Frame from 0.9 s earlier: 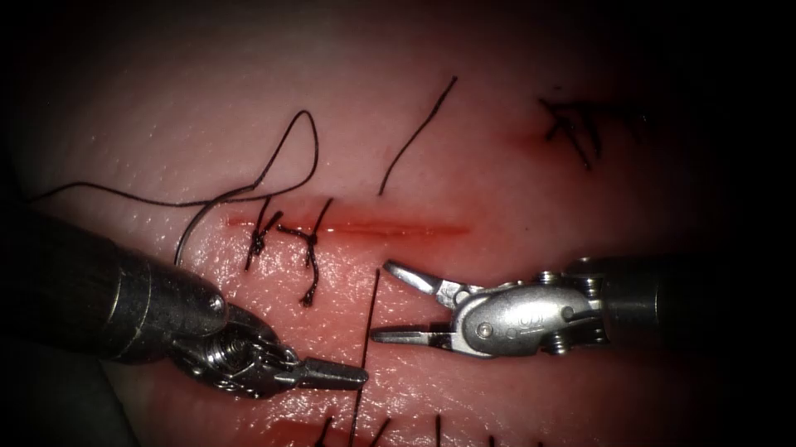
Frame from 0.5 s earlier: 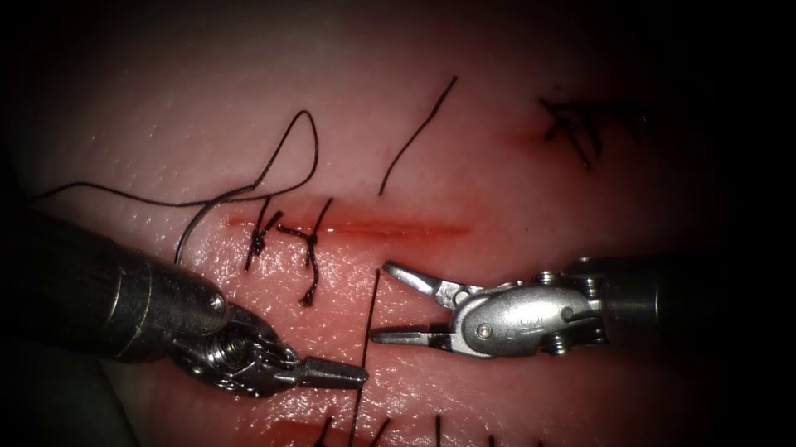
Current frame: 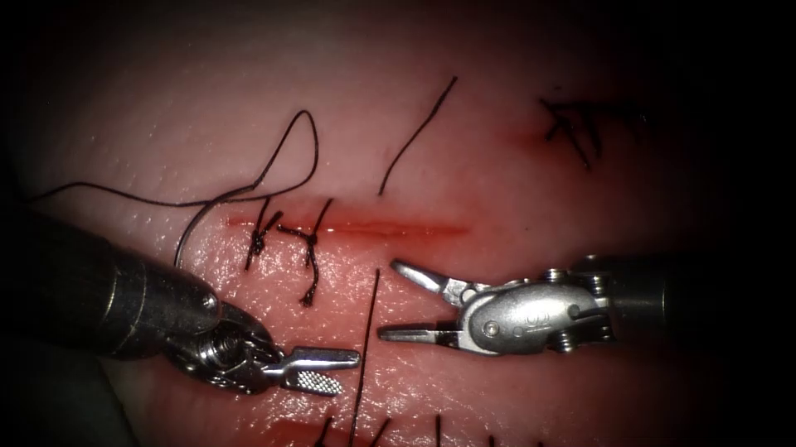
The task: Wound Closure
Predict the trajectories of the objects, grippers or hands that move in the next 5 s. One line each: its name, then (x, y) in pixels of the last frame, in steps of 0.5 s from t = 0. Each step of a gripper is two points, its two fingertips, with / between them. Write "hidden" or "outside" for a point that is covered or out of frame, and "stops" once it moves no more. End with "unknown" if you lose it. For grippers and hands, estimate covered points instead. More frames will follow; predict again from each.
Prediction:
black suture thread: (369, 327) (369, 327) (369, 327) (370, 327) (371, 319) (374, 302) (378, 290) (383, 287) (390, 283) (398, 280) (401, 275)
left gripper: (359, 358)/(342, 390) (365, 365)/(346, 396) (381, 372)/(358, 402) (387, 383)/(379, 396) (391, 367)/(385, 377) (397, 320)/(392, 331) (404, 288)/(399, 299) (409, 282)/(402, 298) (412, 285)/(397, 318) (415, 288)/(391, 337) (415, 326)/(387, 378)
right gripper: (392, 263)/(378, 333) (393, 263)/(379, 333) (395, 264)/(381, 333) (402, 263)/(389, 331) (406, 257)/(394, 324) (401, 234)/(393, 298) (387, 220)/(381, 279) (374, 219)/(373, 266) (379, 219)/(378, 251) (384, 219)/(383, 236) (388, 209)/(388, 220)

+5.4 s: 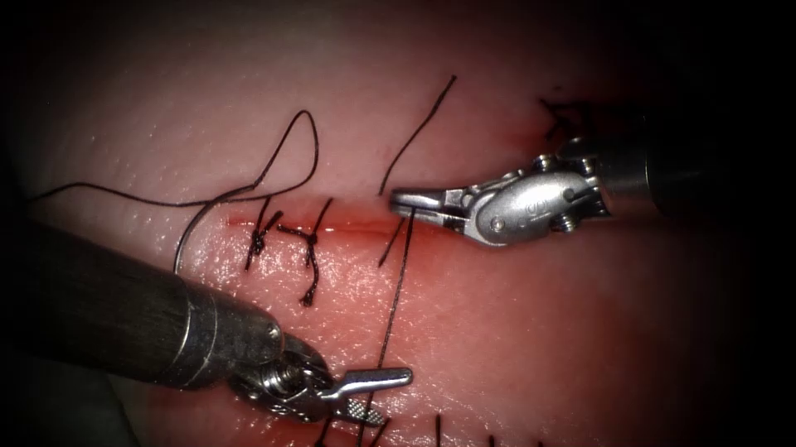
black suture thread: (402, 271) (402, 271) (402, 271) (392, 270) (343, 265) (295, 260) (251, 220) (241, 209) (237, 205) stops
left gripper: (412, 375)/(384, 422) (402, 418)/(383, 438) (396, 444)/(382, 445) outside outside (292, 343)/(289, 355) (233, 273)/(230, 287) (221, 253)/(220, 266) (211, 257)/(209, 269) (203, 261)/(201, 273) (206, 264)/(204, 277)
right gripper: (392, 196)/(391, 206) (391, 196)/(390, 206) (391, 197)/(389, 207) (391, 199)/(390, 209) (393, 206)/(392, 215) (396, 212)/(394, 222) (391, 226)/(389, 237) (386, 253)/(384, 264) (417, 212)/(412, 257) (443, 175)/(436, 247) (450, 159)/(443, 232)

